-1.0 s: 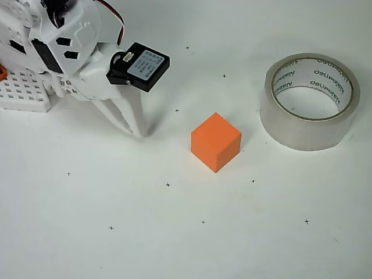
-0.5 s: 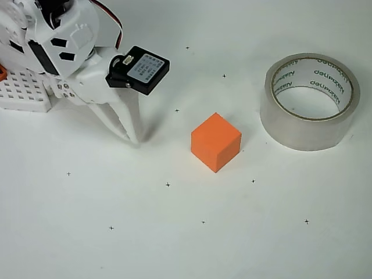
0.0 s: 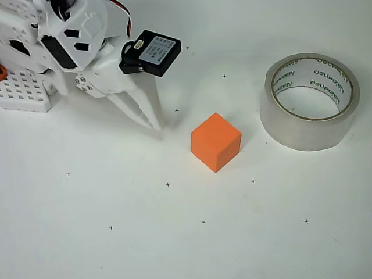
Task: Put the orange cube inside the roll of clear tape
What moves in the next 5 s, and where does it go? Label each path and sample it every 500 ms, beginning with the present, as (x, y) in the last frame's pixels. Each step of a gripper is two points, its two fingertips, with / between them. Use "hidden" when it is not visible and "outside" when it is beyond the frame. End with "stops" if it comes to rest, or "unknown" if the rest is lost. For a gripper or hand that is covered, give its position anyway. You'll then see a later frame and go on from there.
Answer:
orange cube: (216, 142) (216, 142) (216, 142) (216, 142) (216, 142) (215, 142) (216, 142) (222, 143) (236, 128) (270, 88) (303, 67)
white robot gripper: (151, 128)/(160, 130) (159, 112)/(169, 113) (162, 107)/(193, 109) (172, 112)/(214, 116) (180, 122)/(231, 126) (183, 131)/(239, 140) (189, 138)/(242, 148) (197, 140)/(244, 149) (212, 127)/(258, 133) (244, 90)/(295, 90) (281, 77)/(327, 66)

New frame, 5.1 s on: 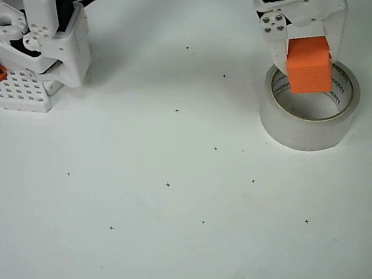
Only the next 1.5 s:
orange cube: (309, 65) (307, 87) (300, 99) (300, 102)
white robot gripper: (288, 76)/(334, 63) (288, 95)/(335, 82) (285, 96)/(348, 80) (277, 105)/(344, 91)

